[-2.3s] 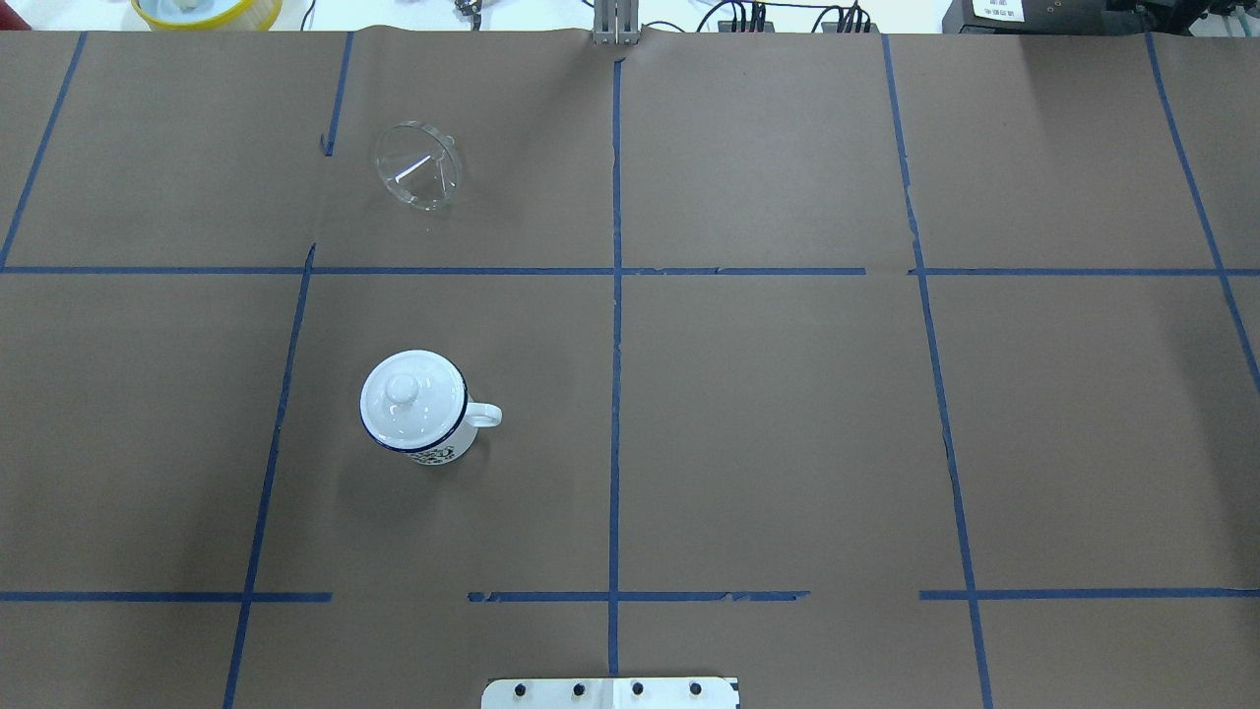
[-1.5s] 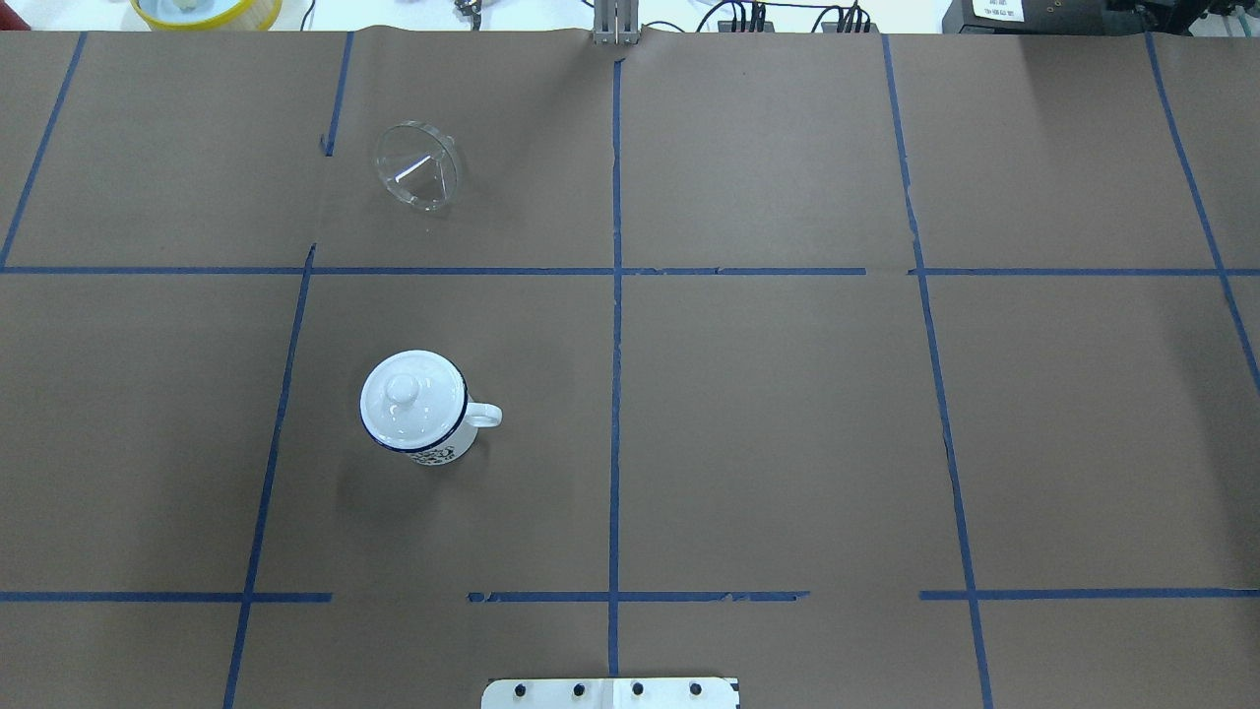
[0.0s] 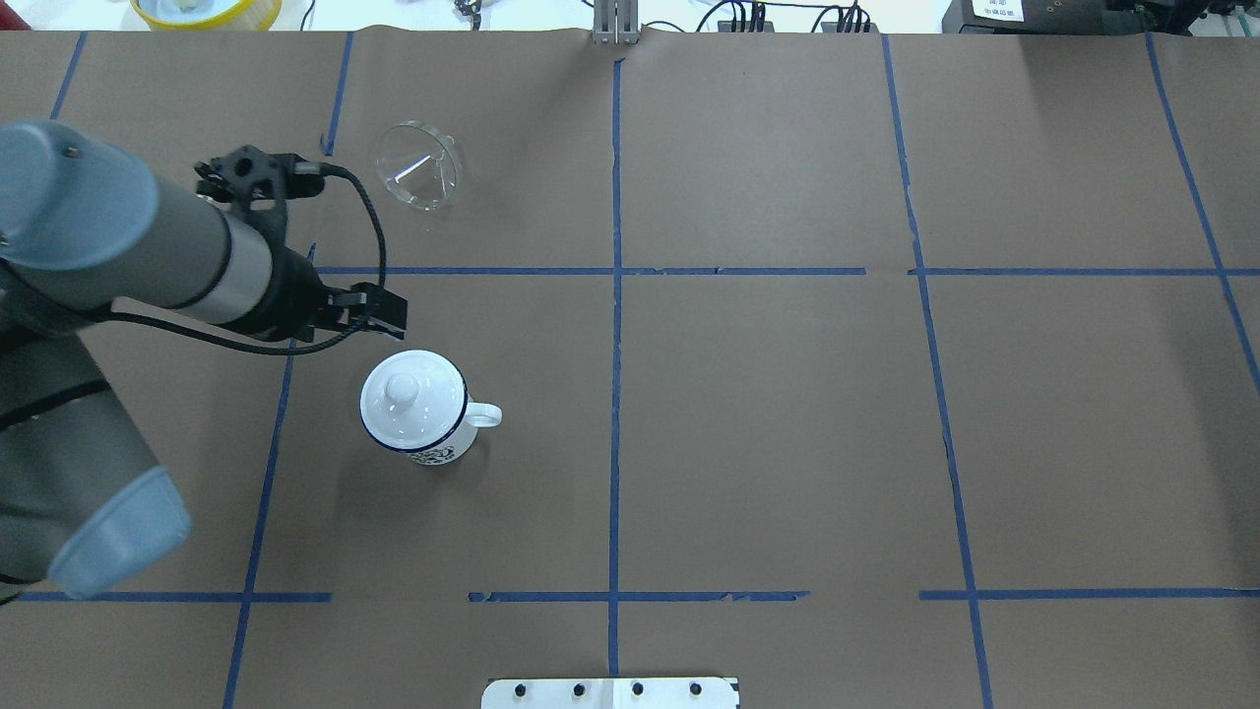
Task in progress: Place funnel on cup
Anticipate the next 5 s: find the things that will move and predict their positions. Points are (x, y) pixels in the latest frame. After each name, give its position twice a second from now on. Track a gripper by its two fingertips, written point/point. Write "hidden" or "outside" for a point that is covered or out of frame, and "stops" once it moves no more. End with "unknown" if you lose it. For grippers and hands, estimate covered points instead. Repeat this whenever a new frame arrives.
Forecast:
white round lid with knob: (412, 398) (412, 398) (412, 398) (412, 398) (412, 398) (412, 398) (387, 365) (283, 375) (261, 416) (281, 449) (292, 455)
robot's left gripper: (316, 332)/(398, 331) (379, 383)/(465, 375) (366, 383)/(452, 379) (366, 385)/(451, 382) (361, 389)/(441, 386) (374, 390)/(432, 388) (378, 363)/(411, 362) (246, 360)/(279, 366) (225, 398)/(254, 404) (259, 442)/(287, 446) (269, 447)/(297, 451)

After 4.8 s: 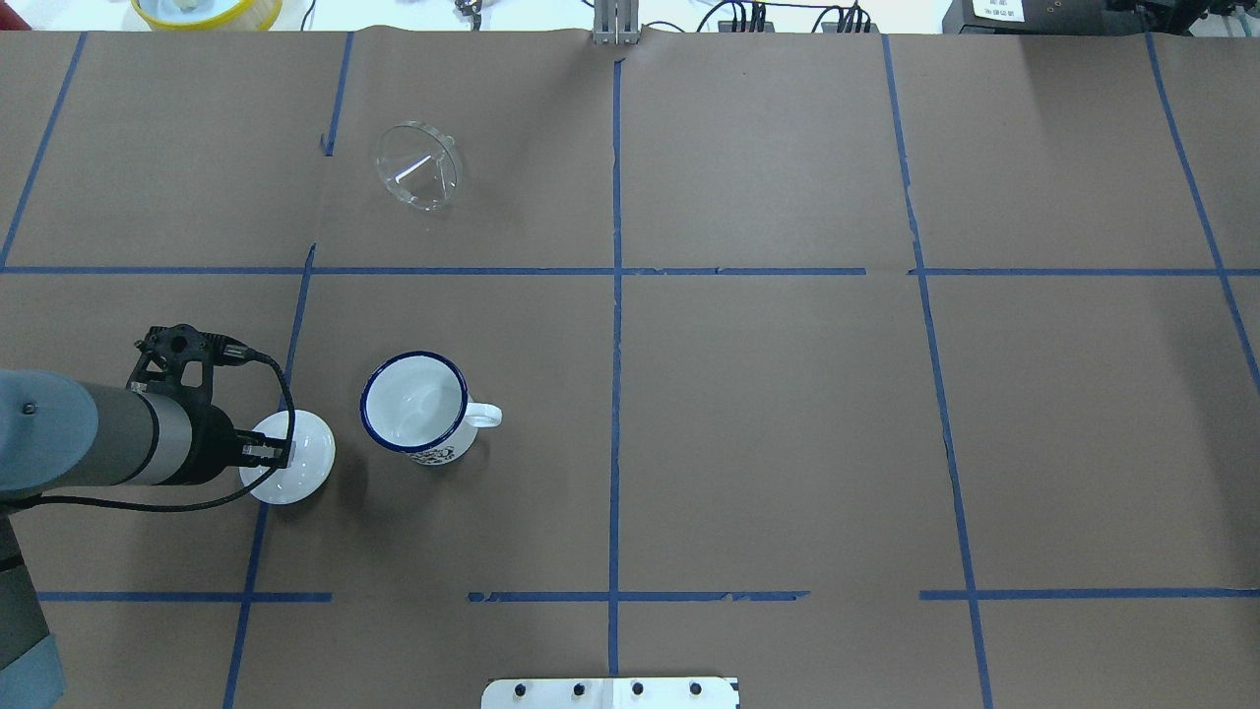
clear glass funnel: (417, 165) (417, 165) (417, 165) (417, 165) (417, 165) (417, 165) (417, 165) (411, 164) (415, 149) (411, 169) (390, 226)
robot's left gripper: (264, 447)/(292, 451) (274, 445)/(302, 449) (264, 436)/(316, 443) (233, 335)/(308, 330) (341, 249)/(390, 201) (415, 196)/(451, 137) (419, 179)/(449, 125) (412, 147)/(432, 107) (425, 118)/(426, 114) (464, 79)/(467, 74) (449, 121)/(453, 116)

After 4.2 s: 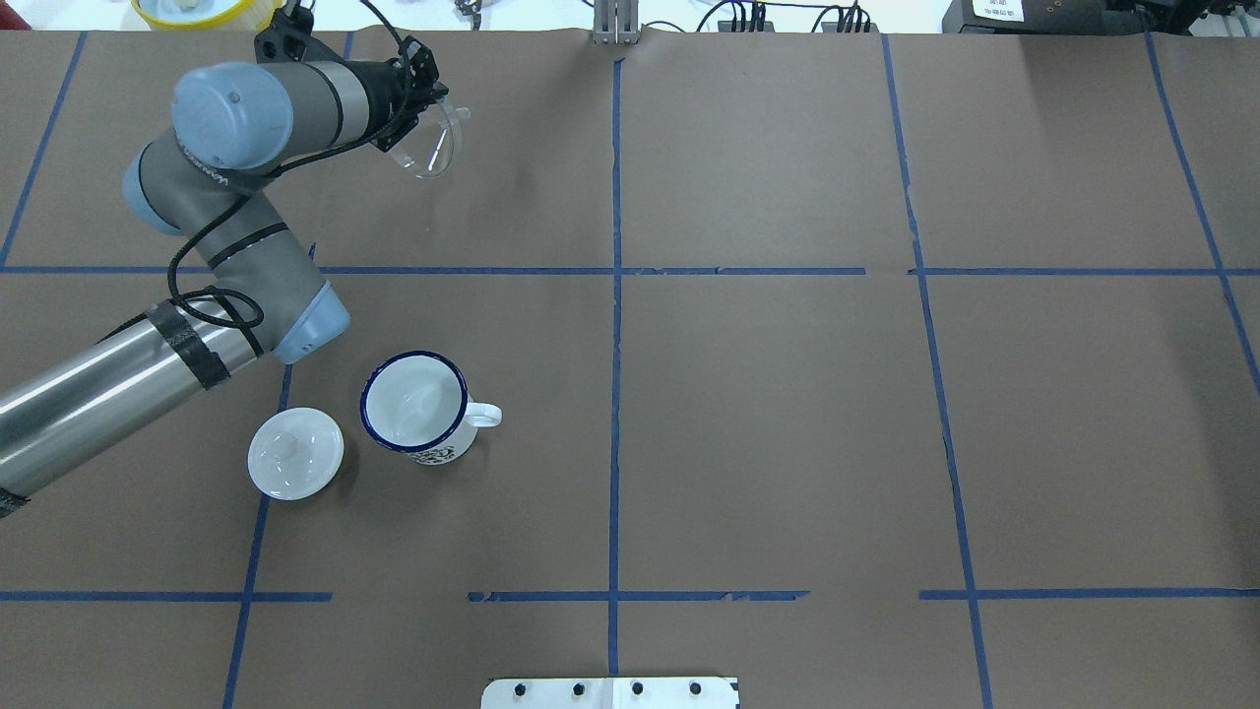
clear glass funnel: (423, 136) (402, 193) (381, 250) (365, 308) (393, 365) (408, 391) stops
robot's left gripper: (438, 96)/(440, 92) (470, 83)/(473, 78) (439, 178)/(445, 174) (423, 294)/(429, 293) (439, 356)/(445, 356) (453, 386)/(459, 385) (452, 394)/(457, 394) (454, 394)/(464, 394) (426, 394)/(480, 390) (313, 313)/(396, 332) (33, 247)/(104, 287)

